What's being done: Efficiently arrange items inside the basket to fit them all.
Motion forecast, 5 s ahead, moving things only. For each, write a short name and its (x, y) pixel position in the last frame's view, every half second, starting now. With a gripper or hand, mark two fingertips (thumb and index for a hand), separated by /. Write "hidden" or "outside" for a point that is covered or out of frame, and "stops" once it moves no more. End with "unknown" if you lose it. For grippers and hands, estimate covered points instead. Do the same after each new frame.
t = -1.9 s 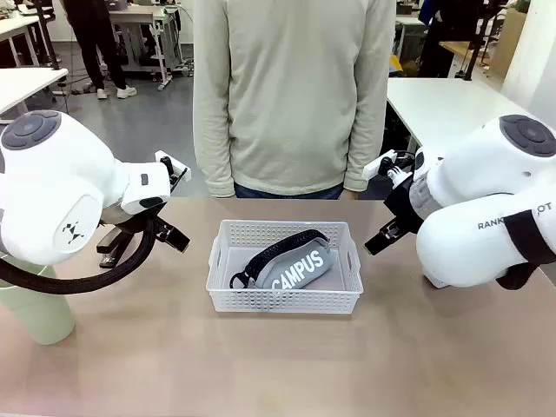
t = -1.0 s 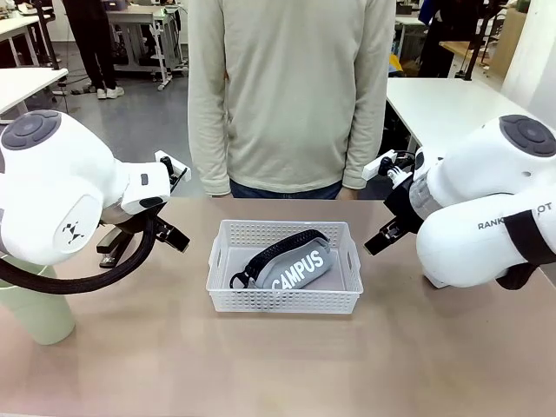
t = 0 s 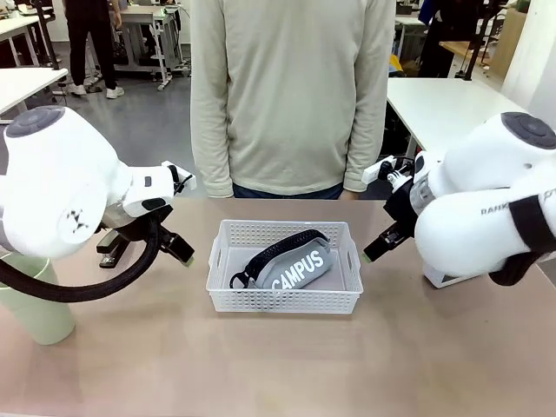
grey CAMPUS pencil case: (288, 263) (288, 263) (288, 264) (296, 263) (308, 261) (320, 259) (325, 258) stops
hand on the left: (235, 217)/(228, 228) (243, 197)/(236, 204) (272, 221)/(243, 243) (290, 230)/(256, 259) (297, 221)/(274, 249) (304, 213)/(291, 239) (258, 190)/(250, 201) (215, 211)/(208, 222) (203, 218)/(196, 229) stops
hand on the right: (337, 211)/(342, 223) (325, 187)/(328, 197) (305, 210)/(315, 226) (301, 218)/(317, 237) (308, 210)/(328, 228) (316, 201)/(340, 218) (321, 194)/(332, 204) (309, 200)/(316, 212) stops
robot's left gripper: (189, 265)/(160, 249) (117, 213)/(93, 221) outside outside outside outside outside outside stops
robot's right gripper: (395, 242)/(366, 260) (461, 225)/(454, 213) outside outside outside outside outside (552, 236)/(504, 225) (525, 248)/(480, 241) (522, 246)/(478, 239) (503, 235)/(465, 237)

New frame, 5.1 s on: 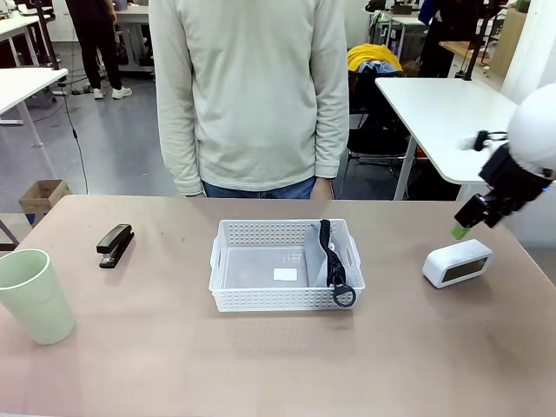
white digital clock: (458, 263) (458, 263) (458, 263) (458, 263) (458, 263) (458, 263) (458, 263) (457, 263) (455, 261) (463, 256) (504, 233)
hand on the left: (207, 217)/(200, 228) (219, 216)/(212, 227) (229, 214)/(222, 225) (235, 213)/(228, 224) stops
hand on the right: (310, 201)/(316, 214) (321, 201)/(326, 214) (329, 202)/(334, 215) (334, 203)/(339, 216) (334, 202)/(339, 215) (334, 203)/(339, 216) stops
robot's right gripper: (489, 229)/(456, 236) (453, 219)/(452, 244) (458, 234)/(482, 261) (460, 232)/(481, 259) (459, 234)/(481, 261) (447, 246)/(469, 272) (442, 256)/(466, 282) (442, 258)/(465, 282) (445, 263)/(460, 280) (447, 263)/(461, 277) (490, 236)/(502, 252)

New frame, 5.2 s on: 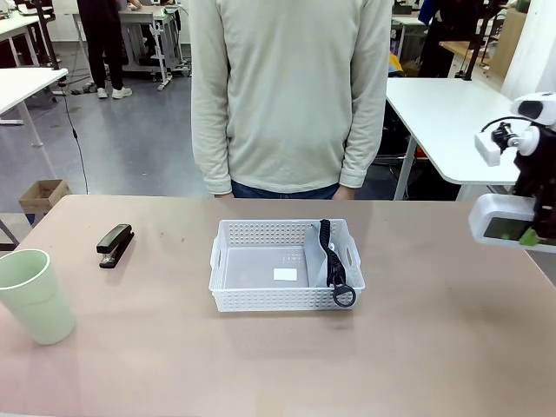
white digital clock: (520, 223) (493, 220) (466, 217) (439, 211) (410, 201) (381, 190) (353, 180) (306, 196) (271, 221) (273, 235) (275, 248)
robot's right gripper: (513, 229)/(522, 246) (517, 236)/(524, 255) (500, 234)/(505, 251) (449, 222)/(444, 239) (449, 222)/(444, 239) (433, 227)/(424, 242) (394, 199)/(386, 214) (297, 195)/(287, 207) (277, 226)/(264, 237) (280, 224)/(268, 235) (285, 257)/(275, 269)

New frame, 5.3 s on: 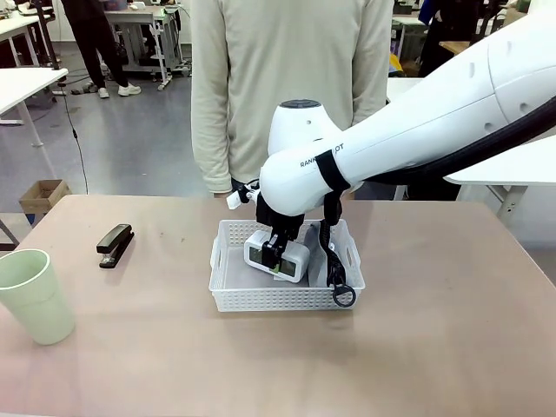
white digital clock: (276, 256) (276, 256) (276, 256) (275, 256) (275, 256) (275, 256) (278, 258) (288, 260) (299, 260) stops
hand on the left: (234, 213)/(227, 224) (234, 213)/(227, 224) (235, 213)/(228, 224) (235, 213)/(228, 224) (236, 209)/(229, 221) (254, 176)/(255, 189) (262, 223)/(257, 243) (276, 253)/(269, 276) (269, 222)/(265, 239) (234, 177)/(230, 186) (225, 193)/(220, 203)
hand on the right: (334, 206)/(340, 218) (335, 207)/(341, 219) (336, 207)/(342, 219) (337, 208)/(342, 220) (334, 200)/(339, 212) (320, 167)/(319, 176) (296, 207)/(301, 221) (285, 230)/(294, 247) (300, 210)/(305, 223) (316, 184)/(316, 192) (319, 190)/(321, 200)
robot's right gripper: (284, 261)/(273, 273) (286, 254)/(268, 274) (286, 254)/(268, 275) (286, 245)/(268, 266) (334, 181)/(314, 196) (454, 216)/(467, 210) (507, 258)/(528, 227) (507, 242)/(530, 214) stops

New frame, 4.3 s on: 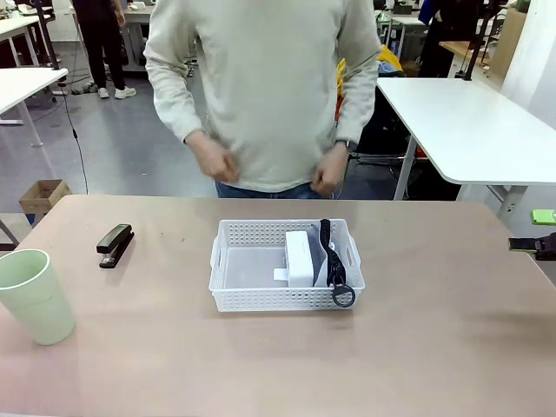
hand on the left: (237, 171)/(234, 180) (229, 187)/(224, 196) (220, 202)/(215, 213) (212, 218)/(205, 229) (210, 213)/(203, 224) (208, 212)/(201, 223) (222, 212)/(215, 223) (239, 214)/(232, 225) stops
hand on the right: (314, 182)/(314, 189) (317, 187)/(319, 197) (320, 193)/(324, 204) (323, 199)/(329, 212) (318, 200)/(325, 213) (315, 202)/(321, 215) (328, 204)/(333, 217) (345, 205)/(350, 218) stops
robot's left gripper: outside outside outside (14, 138)/outside (10, 135)/outside (58, 183)/(8, 186) (81, 217)/(34, 217) (102, 225)/(60, 228) (106, 226)/(65, 228) (129, 236)/(92, 233) (130, 249)/(94, 247)

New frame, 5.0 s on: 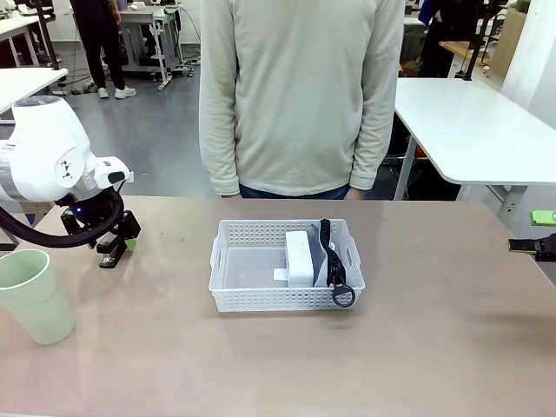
black stapler: (116, 245) (116, 245) (116, 245) (106, 235) (85, 211) (68, 193) (77, 185) (144, 185) (192, 206) (239, 228) (254, 257)
robot's left gripper: (130, 249)/(94, 247) (130, 253)/(95, 249) (122, 251)/(111, 250) (123, 251)/(109, 249) (109, 245)/(95, 243) (72, 190)/(56, 188) (79, 199)/(63, 197) (195, 198)/(182, 192) (260, 241)/(248, 233) (262, 238)/(251, 230) (263, 265)/(252, 258)

